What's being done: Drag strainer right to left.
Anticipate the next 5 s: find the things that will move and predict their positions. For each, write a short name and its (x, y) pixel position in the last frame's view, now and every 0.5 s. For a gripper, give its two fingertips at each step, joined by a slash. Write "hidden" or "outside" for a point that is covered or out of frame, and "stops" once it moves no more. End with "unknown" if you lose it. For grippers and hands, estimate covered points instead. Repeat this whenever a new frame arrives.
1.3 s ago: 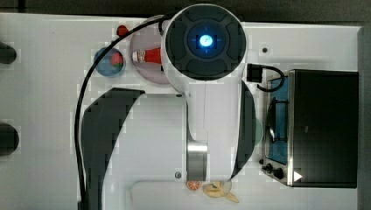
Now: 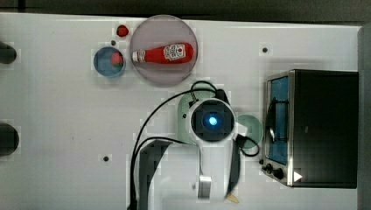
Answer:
green oval strainer: (202, 123) (202, 123) (200, 123) (192, 122) (178, 123) (158, 126) (138, 128) (118, 129) (102, 126) (90, 123) (81, 125)
gripper: (206, 143)/(196, 115) (199, 144)/(195, 120) (191, 144)/(190, 121) (180, 138)/(179, 115) (158, 142)/(156, 119) (135, 143)/(135, 119) (117, 142)/(118, 119) (103, 144)/(104, 121) (86, 136)/(88, 113) (72, 135)/(72, 112) (67, 141)/(67, 118)

